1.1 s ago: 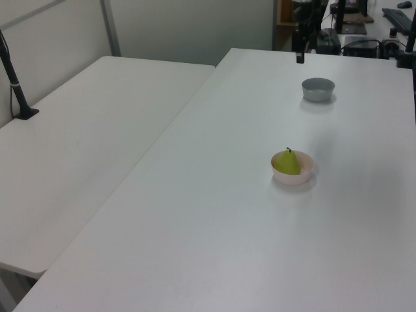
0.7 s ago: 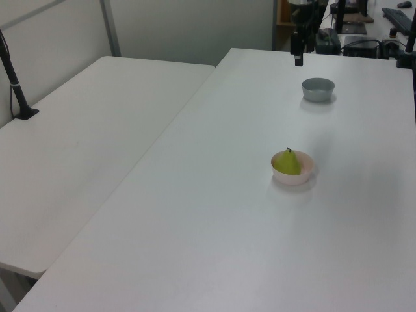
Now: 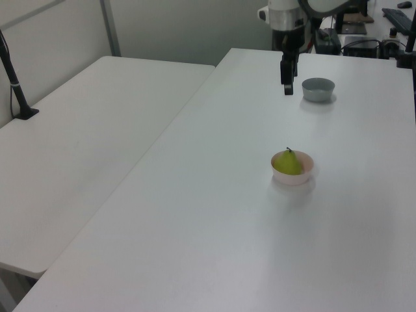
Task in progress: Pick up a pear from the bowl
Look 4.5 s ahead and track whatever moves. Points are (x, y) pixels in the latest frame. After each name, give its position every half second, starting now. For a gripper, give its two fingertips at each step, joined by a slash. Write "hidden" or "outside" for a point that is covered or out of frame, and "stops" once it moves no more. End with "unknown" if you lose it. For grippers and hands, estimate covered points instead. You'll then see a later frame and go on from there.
green pear: (287, 165) (287, 165) (287, 165) (287, 165) (284, 144) (290, 103) (298, 90) (289, 112) (286, 121) (285, 122)
gripper: (293, 78)/(289, 95) (285, 123)/(286, 143) (289, 152)/(294, 172) (292, 156)/(296, 172) (289, 136)/(293, 152) (295, 98)/(296, 112) (305, 85)/(303, 96) (295, 107)/(293, 119) (292, 111)/(290, 126) (294, 72)/(286, 87)

